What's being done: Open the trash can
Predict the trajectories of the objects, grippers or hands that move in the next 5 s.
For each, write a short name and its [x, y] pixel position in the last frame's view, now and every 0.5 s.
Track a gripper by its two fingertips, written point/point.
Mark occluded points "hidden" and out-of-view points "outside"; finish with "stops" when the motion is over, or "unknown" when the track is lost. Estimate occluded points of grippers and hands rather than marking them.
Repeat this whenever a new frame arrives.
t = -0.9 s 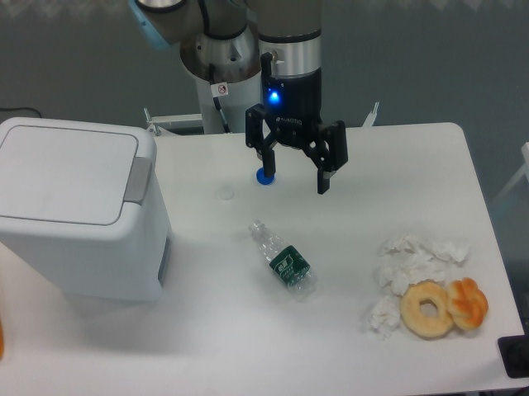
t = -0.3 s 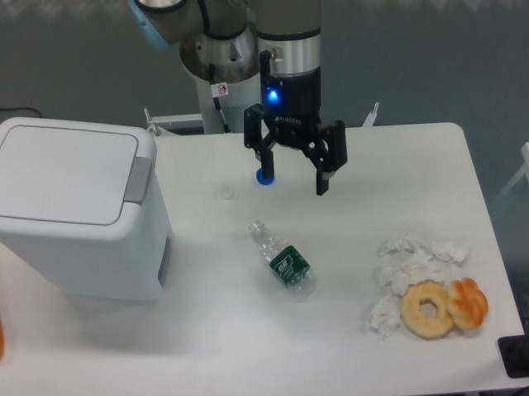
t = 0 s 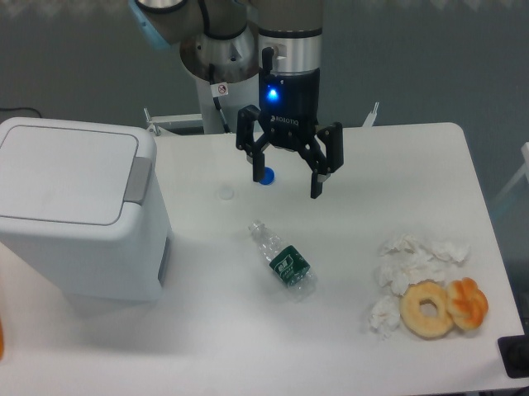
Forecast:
gripper: [313, 197]/[261, 181] [301, 202]/[239, 190] [268, 201]/[204, 193] [232, 205]/[170, 196] [219, 202]/[158, 191] [216, 201]/[156, 190] [208, 200]/[148, 187] stops

